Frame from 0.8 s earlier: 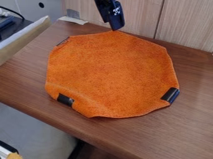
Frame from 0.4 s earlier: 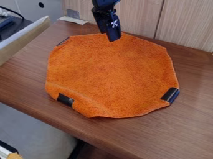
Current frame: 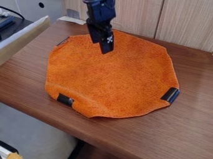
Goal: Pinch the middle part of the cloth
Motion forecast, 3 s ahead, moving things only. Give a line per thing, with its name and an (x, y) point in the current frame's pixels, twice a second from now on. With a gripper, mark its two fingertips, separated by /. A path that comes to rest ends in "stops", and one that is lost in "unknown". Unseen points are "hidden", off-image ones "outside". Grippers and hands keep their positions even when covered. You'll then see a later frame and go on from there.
orange cloth: (111, 75) (111, 75) (115, 76) (124, 77) (133, 78) (154, 83) (163, 86)
black robot gripper: (97, 42)/(108, 52) (91, 56)/(102, 66) (93, 64)/(104, 75) (106, 65)/(118, 77) (120, 65)/(131, 78) (143, 70)/(154, 85) (152, 73)/(162, 89)

